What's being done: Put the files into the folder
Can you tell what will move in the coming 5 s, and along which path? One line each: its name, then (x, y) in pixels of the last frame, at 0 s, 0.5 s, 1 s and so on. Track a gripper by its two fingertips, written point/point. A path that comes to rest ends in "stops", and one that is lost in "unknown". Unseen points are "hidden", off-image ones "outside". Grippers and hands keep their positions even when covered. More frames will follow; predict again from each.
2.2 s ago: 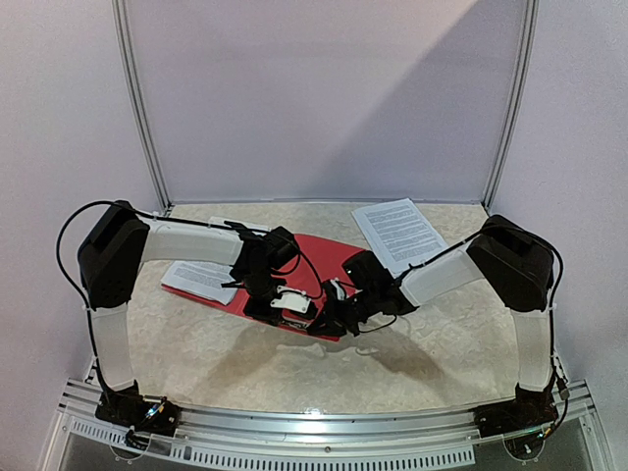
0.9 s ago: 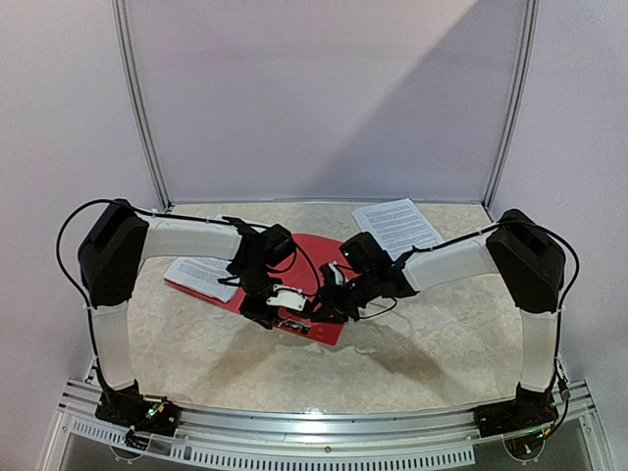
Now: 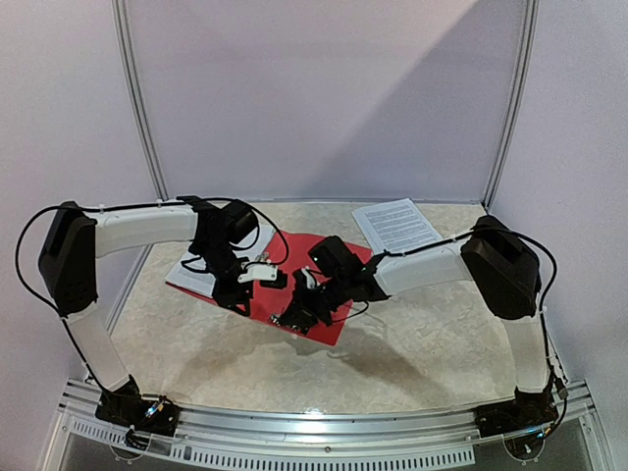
robot's left gripper: (249, 298)/(247, 314) (224, 287)/(225, 303) (243, 283)/(241, 300) (253, 287)/(250, 305) (249, 290)/(246, 307) stops
robot's right gripper: (281, 321)/(281, 321) (242, 291)/(242, 291) (277, 248)/(286, 254) (447, 214)/(464, 225) (449, 242)/(460, 253) (444, 238)/(450, 246) (451, 245)/(457, 254) (453, 246)/(460, 257) (451, 247)/(457, 257) (453, 254)/(459, 264) (450, 250)/(456, 260)

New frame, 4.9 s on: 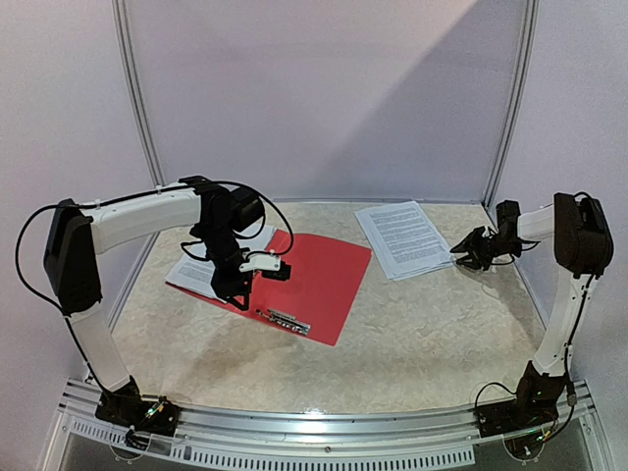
fully printed paper sheet: (405, 237) (401, 233) (393, 229) (386, 225) (380, 221) (372, 209) (331, 250) (308, 267) (297, 256) (270, 260) (260, 264)
robot's left gripper: (248, 293)/(246, 310) (248, 293)/(245, 309) (248, 294)/(245, 310) (248, 295)/(245, 311) (246, 294)/(243, 310) (233, 238)/(233, 263) (217, 222)/(215, 257) (221, 221)/(221, 247) (229, 229)/(228, 231) (221, 227)/(221, 228) (224, 243)/(224, 243)
robot's right gripper: (451, 250)/(457, 260) (447, 241)/(452, 252) (437, 235)/(440, 245) (429, 231)/(431, 237) (423, 221)/(423, 221) (370, 149)/(370, 149) (338, 226)/(338, 226) (353, 222)/(353, 222) (361, 213)/(361, 213) (354, 238)/(376, 208) (286, 244)/(303, 204)

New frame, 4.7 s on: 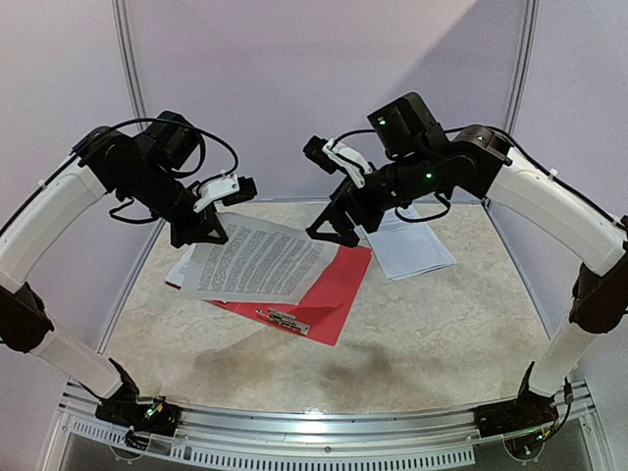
fully printed paper sheet: (257, 262) (263, 266) (278, 250) (293, 234) (308, 218) (314, 249) (315, 268) (314, 276) (313, 281) stops
robot's left gripper: (225, 241)/(225, 241) (224, 245)/(224, 245) (224, 248)/(224, 248) (224, 239)/(224, 245) (187, 194)/(202, 232) (179, 263)/(196, 291) (186, 266)/(204, 291) stops
robot's right gripper: (308, 237)/(329, 203) (273, 257)/(284, 218) (269, 262)/(274, 244) (276, 254)/(276, 254) (319, 215)/(319, 215) (332, 257)/(332, 257) (333, 267)/(333, 267) (335, 282)/(335, 282) (332, 284)/(332, 285) (328, 284)/(332, 289) (320, 272)/(340, 292)

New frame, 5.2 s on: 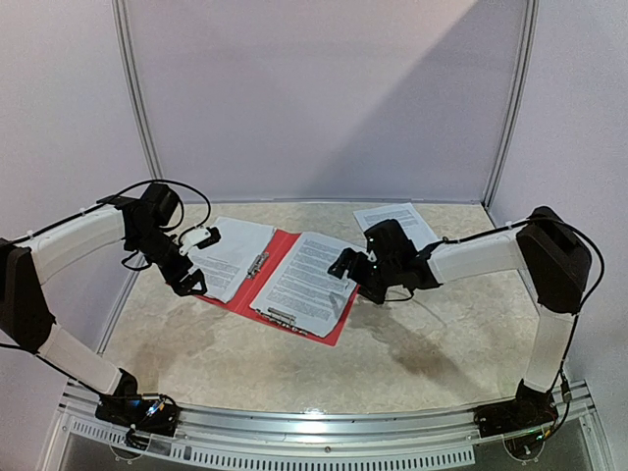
paper sheet with short paragraphs: (403, 239) (403, 239) (404, 240) (405, 241) (413, 255) (428, 270) stops
paper sheet with sparse text: (404, 240) (404, 240) (405, 241) (406, 242) (414, 257) (428, 272) stops
robot's left gripper: (187, 266)/(205, 292) (188, 257)/(202, 284) (239, 234)/(246, 268) (251, 245)/(256, 277) (257, 247)/(260, 281) (364, 260)/(356, 299) (395, 286)/(388, 314) (394, 289)/(390, 313) stops
robot's right gripper: (328, 271)/(357, 290) (377, 240)/(410, 246) (437, 230)/(460, 238) (427, 253)/(449, 250) (435, 281)/(458, 279) (446, 311)/(471, 312) (457, 271)/(476, 281) (455, 276)/(472, 287) (453, 276)/(468, 287) (448, 275)/(460, 289) (449, 275)/(463, 289)

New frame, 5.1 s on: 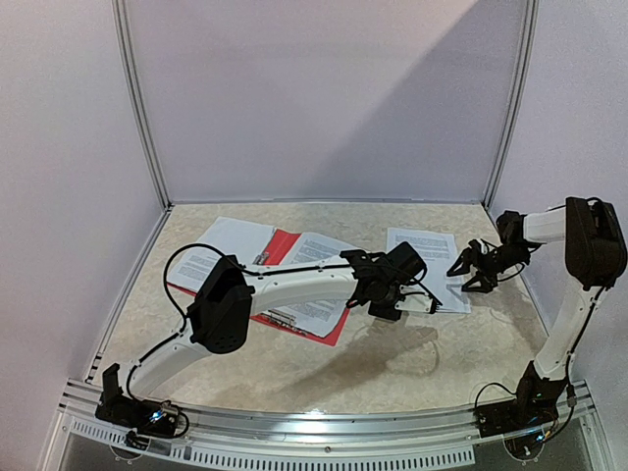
paper sheet with short paragraphs: (426, 271) (427, 271) (421, 274) (413, 278) (411, 279) (410, 279) (410, 280) (412, 277) (416, 280) stops
paper sheet with sparse text: (426, 272) (427, 272) (421, 275) (413, 279) (411, 280) (410, 280) (410, 281) (412, 279) (416, 282) stops
robot's left gripper: (398, 291)/(393, 309) (398, 290)/(393, 308) (398, 290)/(393, 308) (400, 293)/(397, 304) (397, 300)/(397, 301) (397, 300)/(397, 301) (396, 300)/(396, 300) (403, 293)/(403, 293) (391, 288)/(379, 316) (374, 285)/(361, 313) (384, 299)/(373, 324)
robot's right gripper: (450, 274)/(464, 288) (450, 250)/(465, 263) (446, 258)/(459, 272) (442, 268)/(451, 283) (450, 265)/(461, 280) (440, 298)/(450, 313) (444, 290)/(458, 310) (443, 298)/(447, 306) (448, 290)/(448, 290) stops

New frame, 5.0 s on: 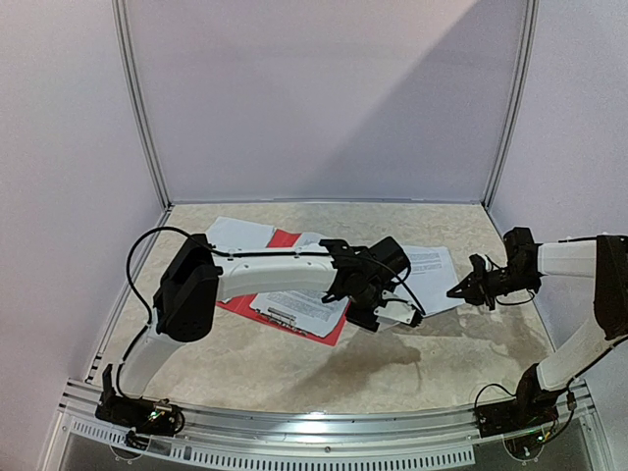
paper sheet with short paragraphs: (415, 285) (416, 285) (419, 276) (437, 276) (418, 246) (398, 216) (342, 207) (294, 206) (287, 216) (295, 210) (305, 207)
robot's left gripper: (384, 299)/(373, 324) (383, 302)/(379, 315) (387, 300)/(387, 300) (407, 270)/(407, 270) (404, 261)/(404, 261) (381, 195)/(381, 195) (283, 154)/(283, 154) (247, 148)/(247, 148) (254, 156)/(254, 156) (253, 154)/(253, 154) (255, 151)/(261, 174)
robot's right gripper: (449, 294)/(449, 294) (450, 295)/(450, 295) (453, 290)/(460, 300) (483, 238)/(501, 256) (483, 234)/(502, 253) (481, 225)/(504, 240) (436, 205)/(455, 206) (346, 222)/(361, 181) (328, 247)/(337, 204) (297, 245)/(318, 208) (316, 213)/(316, 213)

